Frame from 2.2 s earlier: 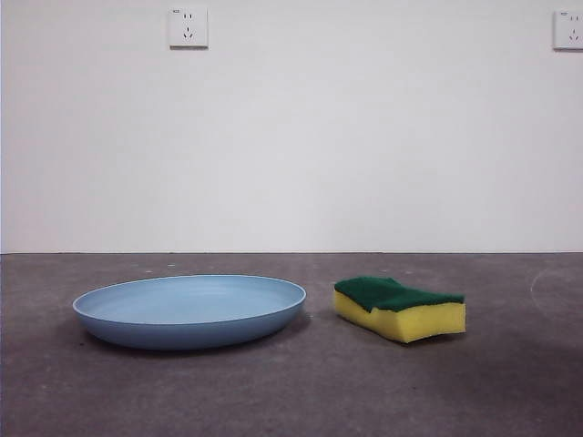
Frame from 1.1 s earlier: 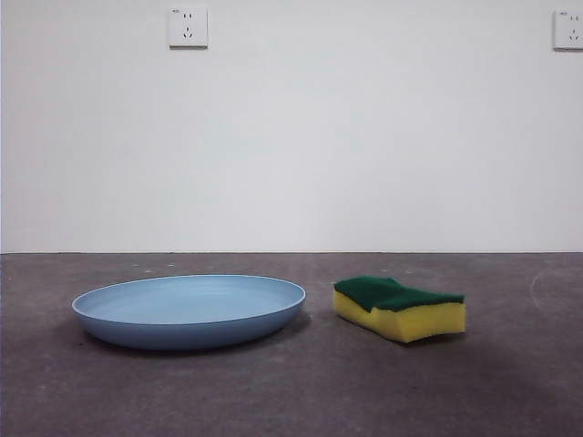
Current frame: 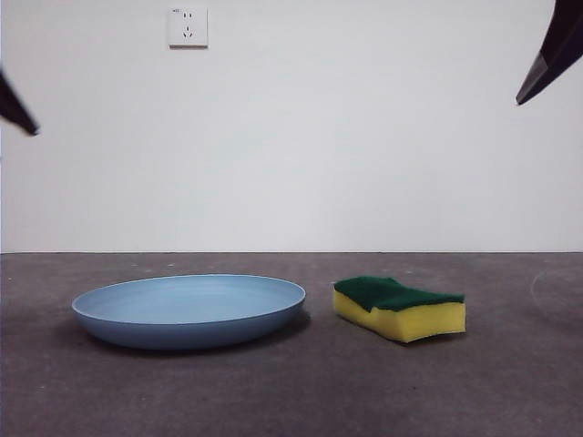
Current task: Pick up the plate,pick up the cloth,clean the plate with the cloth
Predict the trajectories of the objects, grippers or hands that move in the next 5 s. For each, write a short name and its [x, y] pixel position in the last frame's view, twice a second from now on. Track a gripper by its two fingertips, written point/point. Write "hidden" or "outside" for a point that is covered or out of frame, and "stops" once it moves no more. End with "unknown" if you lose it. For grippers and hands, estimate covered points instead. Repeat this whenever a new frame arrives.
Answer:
blue plate: [189, 311] [189, 311] [189, 311] [189, 311] [196, 307] [200, 274] [172, 188] [131, 165] [135, 170] [175, 199] [252, 182]
yellow and green sponge: [400, 309] [400, 309] [400, 309] [400, 309] [400, 309] [400, 309] [400, 309] [400, 308] [400, 306] [349, 167] [317, 164]
left gripper: [36, 133]/[0, 160] [102, 162]/[41, 198] [125, 272]/[62, 292] [132, 301]/[81, 313] [130, 294]/[100, 297] [123, 254]/[106, 249] [95, 163]/[79, 159] [51, 130]/[35, 127] [57, 132]/[41, 130] [101, 160]/[85, 156] [173, 143]/[158, 140]
right gripper: [517, 104]/[581, 147] [516, 103]/[581, 148] [517, 104]/[581, 148] [517, 104]/[581, 148] [510, 100]/[577, 145] [487, 102]/[554, 143] [427, 160]/[488, 180] [377, 264]/[423, 263] [390, 311]/[402, 308] [341, 179]/[350, 178] [307, 175]/[317, 174]

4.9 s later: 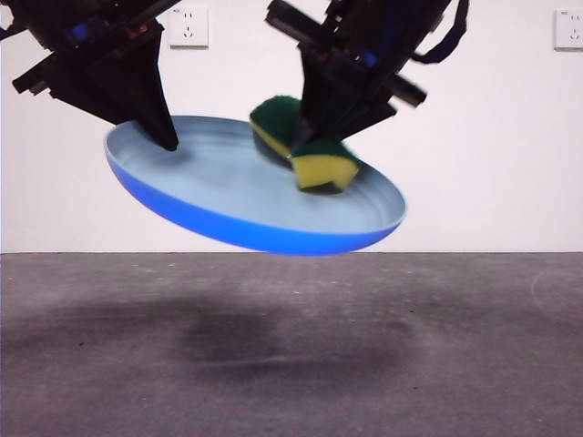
blue plate: [255, 185] [246, 174] [233, 201] [251, 163] [233, 169] [202, 222] [190, 292] [186, 308] [183, 313] stops
yellow and green sponge: [304, 145] [348, 211] [306, 163] [282, 161] [355, 125] [355, 45] hidden hidden [445, 89] [409, 275] [414, 304]
left gripper: [173, 149]/[158, 146] [172, 130]/[157, 128] [164, 149]/[149, 145] [191, 116]/[175, 114] [170, 129]/[155, 126] [142, 187]/[129, 184] [134, 265]/[116, 262] [152, 242]/[111, 239] [165, 155]/[105, 159] [163, 70]/[102, 86] [160, 71]/[105, 86]
right gripper: [293, 155]/[302, 155] [338, 222]/[350, 220] [302, 171]/[312, 170] [270, 174]/[281, 172] [348, 137]/[357, 135] [346, 56]/[355, 55] outside outside outside [392, 278]/[417, 276] [371, 268]/[452, 267]

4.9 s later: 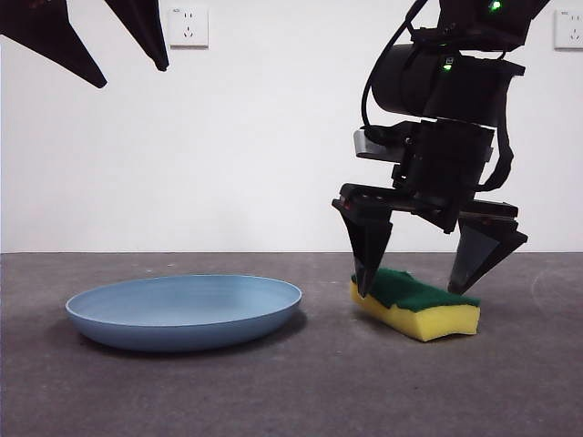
left gripper: [164, 70]/[102, 86] [147, 76]/[117, 82] outside [93, 70]/[88, 78] [83, 77]/[79, 86] [47, 19]/[43, 27] outside outside outside outside outside
right gripper: [363, 296]/[454, 293] [403, 161]/[444, 166] [461, 9]/[469, 14] [517, 29]/[522, 36] stops

